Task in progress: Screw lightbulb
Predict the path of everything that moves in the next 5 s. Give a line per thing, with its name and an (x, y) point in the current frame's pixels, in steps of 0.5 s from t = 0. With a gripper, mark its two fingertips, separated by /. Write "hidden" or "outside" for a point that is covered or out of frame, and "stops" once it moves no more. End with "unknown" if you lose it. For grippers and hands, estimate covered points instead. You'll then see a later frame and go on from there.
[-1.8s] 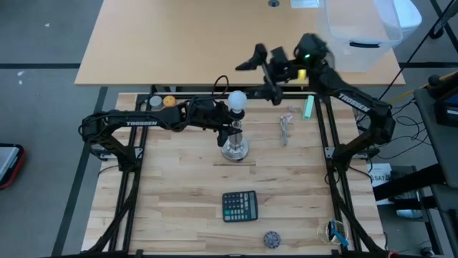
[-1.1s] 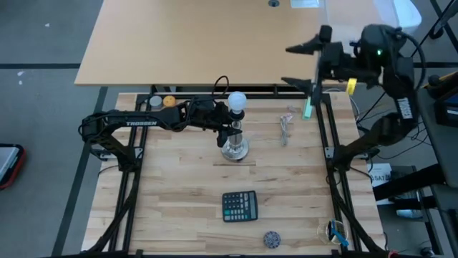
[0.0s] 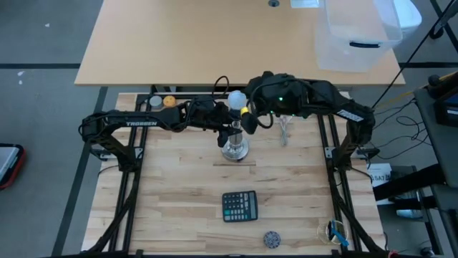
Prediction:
robot's right gripper: (231, 110)/(240, 91) (225, 105)/(239, 90) (226, 106)/(234, 94) (228, 115)/(230, 100) (232, 117)/(228, 103) (234, 113)/(227, 100) (235, 120)/(225, 104) (228, 113)/(220, 96) (252, 66)/(256, 47) (294, 70)/(302, 54) (274, 91)/(279, 78)

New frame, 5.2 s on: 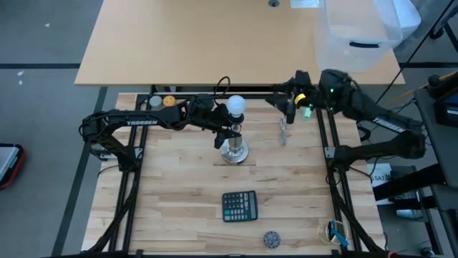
robot's right gripper: (266, 98)/(270, 87) (247, 110)/(250, 98) (245, 111)/(248, 95) (233, 115)/(237, 96) (228, 112)/(231, 97) (231, 116)/(231, 101) (243, 112)/(237, 97) (243, 120)/(232, 107) (245, 105)/(232, 86) (249, 89)/(249, 62) (243, 111)/(246, 91)

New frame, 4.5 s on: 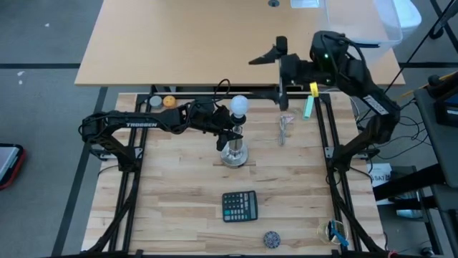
robot's right gripper: (249, 89)/(249, 62) (243, 111)/(246, 91) (231, 113)/(239, 95) (227, 112)/(233, 96) (230, 118)/(230, 103) (236, 119)/(230, 103) (231, 121)/(223, 106) (230, 118)/(223, 103) (229, 111)/(226, 95) (228, 113)/(226, 99) (232, 119)/(227, 104)

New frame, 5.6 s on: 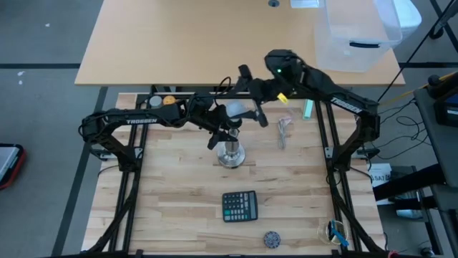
white lightbulb: (235, 110) (235, 108) (237, 104) (238, 100) (237, 95) (236, 97) (238, 107) (238, 114) (236, 114) (234, 108) (238, 97)
silver lamp base with black socket: (232, 146) (232, 145) (234, 140) (235, 135) (235, 131) (234, 131) (235, 137) (228, 147) (225, 152) (230, 145) (230, 131)
bundled power cord: (283, 130) (283, 130) (285, 128) (286, 127) (286, 126) (286, 126) (287, 127) (279, 143) (276, 156) (282, 152) (280, 143)
robot's left gripper: (238, 136)/(237, 143) (238, 135)/(237, 142) (240, 128)/(240, 135) (239, 119)/(241, 126) (238, 114)/(240, 121) (238, 113)/(240, 120) (240, 124)/(240, 131) (234, 141)/(229, 147) (233, 142)/(228, 148) (238, 134)/(234, 141) (240, 117)/(240, 124)
robot's right gripper: (229, 117)/(222, 98) (228, 110)/(224, 84) (245, 97)/(247, 75) (240, 105)/(243, 85) (225, 104)/(231, 86) (226, 102)/(230, 89) (232, 120)/(228, 105) (236, 125)/(228, 111) (234, 128)/(224, 115) (226, 123)/(217, 105) (223, 100)/(219, 75)

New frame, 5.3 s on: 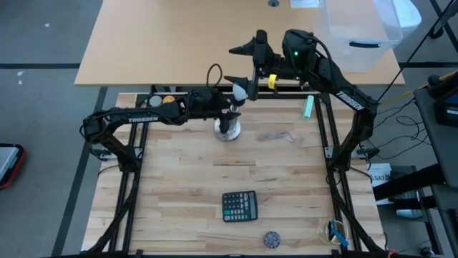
white lightbulb: (240, 91) (237, 83) (234, 74) (231, 67) (232, 68) (232, 69) (232, 70) (233, 71) (236, 77) stops
silver lamp base with black socket: (230, 123) (230, 117) (231, 112) (231, 108) (231, 108) (231, 109) (232, 109) (232, 110) (233, 115) stops
bundled power cord: (279, 137) (278, 134) (277, 130) (276, 128) (276, 128) (276, 128) (276, 128) (276, 128) (280, 129) stops
robot's left gripper: (237, 105)/(240, 113) (236, 93)/(240, 99) (234, 89)/(238, 94) (233, 89)/(238, 94) (233, 89)/(238, 94) (234, 90)/(238, 95) (234, 90)/(238, 95) (235, 91)/(239, 97) (238, 98)/(241, 104) stops
robot's right gripper: (225, 76)/(229, 51) (228, 77)/(236, 57) (229, 62)/(242, 45) (204, 57)/(216, 37) (199, 83)/(211, 59) (277, 43)/(296, 19) (362, 43)/(386, 25) (299, 67)/(312, 53) (254, 78)/(264, 63) (238, 86)/(246, 70) (231, 85)/(240, 70)

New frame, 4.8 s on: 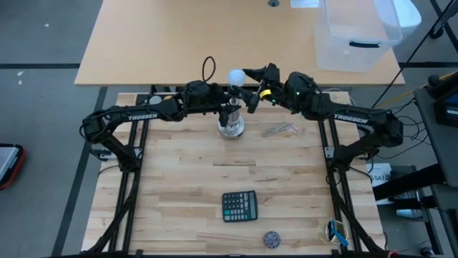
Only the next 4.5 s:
white lightbulb: (237, 79) (236, 79) (233, 86) (236, 100) (239, 104) (241, 100) (243, 90) (236, 76) stops
silver lamp base with black socket: (232, 117) (233, 117) (235, 121) (232, 138) (232, 143) (234, 137) (234, 125) (235, 115) stops
bundled power cord: (281, 130) (281, 130) (286, 131) (289, 138) (288, 145) (288, 145) (283, 139) (281, 135) stops
robot's left gripper: (237, 98)/(240, 104) (237, 98)/(240, 104) (238, 102)/(240, 109) (240, 120)/(238, 127) (240, 130)/(237, 137) (241, 124)/(240, 131) (240, 109)/(242, 116) (238, 96)/(242, 102) stops
robot's right gripper: (233, 85)/(242, 70) (232, 84)/(239, 71) (230, 90)/(234, 79) (234, 106)/(233, 93) (240, 109)/(235, 96) (243, 97)/(239, 76) (240, 91)/(246, 69) (230, 83)/(242, 65) (221, 80)/(234, 64) (222, 80)/(230, 68)

